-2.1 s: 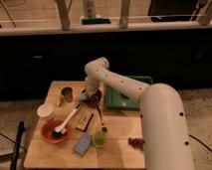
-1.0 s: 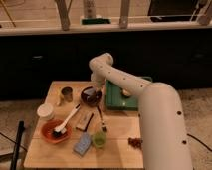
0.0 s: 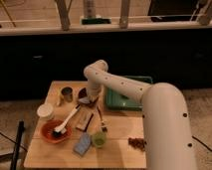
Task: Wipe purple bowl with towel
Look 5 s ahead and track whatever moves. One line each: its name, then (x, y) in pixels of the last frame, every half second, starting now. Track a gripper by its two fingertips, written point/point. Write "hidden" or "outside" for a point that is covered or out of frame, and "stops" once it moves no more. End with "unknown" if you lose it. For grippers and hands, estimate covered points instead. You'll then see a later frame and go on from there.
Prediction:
grey-blue towel: (85, 100) (91, 95) (88, 98) (84, 101) (89, 100) (88, 95) (80, 94) (82, 96) (86, 96) (88, 96) (82, 97)
robot's right gripper: (91, 102)/(90, 101) (97, 95)/(96, 95) (88, 93)/(88, 92) (87, 101)/(86, 100) (95, 101)/(94, 100) (95, 94)/(95, 93) (86, 94)/(85, 94) (88, 102)/(87, 101) (98, 100)/(97, 100) (93, 94)/(92, 94) (89, 97)/(88, 96)

